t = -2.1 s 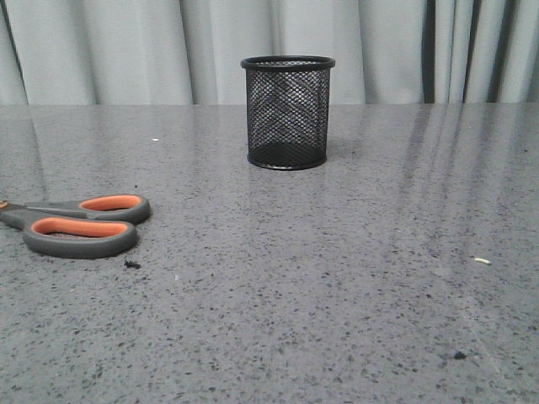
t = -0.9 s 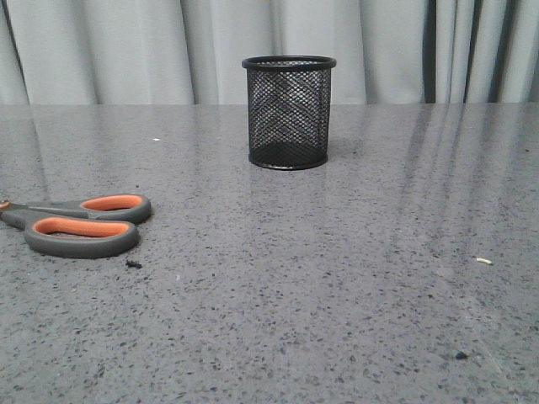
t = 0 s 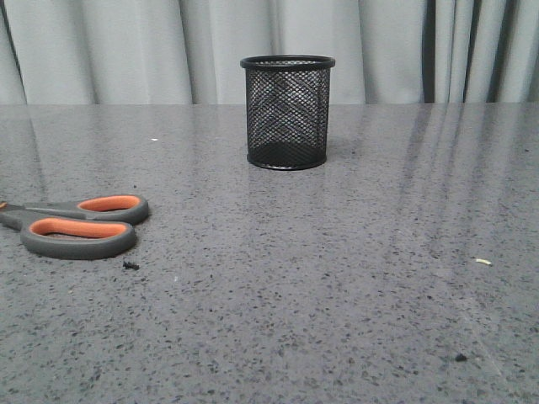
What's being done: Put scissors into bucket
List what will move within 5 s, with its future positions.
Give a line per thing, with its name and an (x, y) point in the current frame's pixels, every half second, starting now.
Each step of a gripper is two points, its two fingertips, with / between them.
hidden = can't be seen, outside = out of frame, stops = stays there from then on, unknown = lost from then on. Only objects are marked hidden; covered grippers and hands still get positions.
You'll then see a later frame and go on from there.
grey and orange scissors: (63, 223) (63, 223) (63, 223) (63, 223) (63, 223) hidden hidden hidden hidden hidden (301, 8)
left gripper: outside outside (5, 200)/(29, 171) (14, 235)/(53, 203) (14, 235)/(46, 206) outside outside outside outside outside outside

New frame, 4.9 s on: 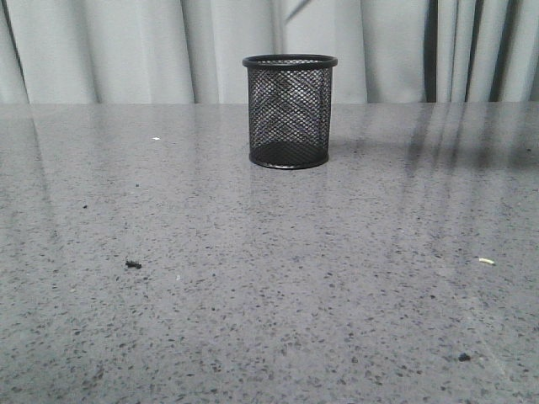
grey and orange scissors: (300, 7) (305, 15) (321, 61) (322, 56) (322, 56) (322, 56) (322, 56) (322, 56) (322, 56) (322, 56) (317, 57)

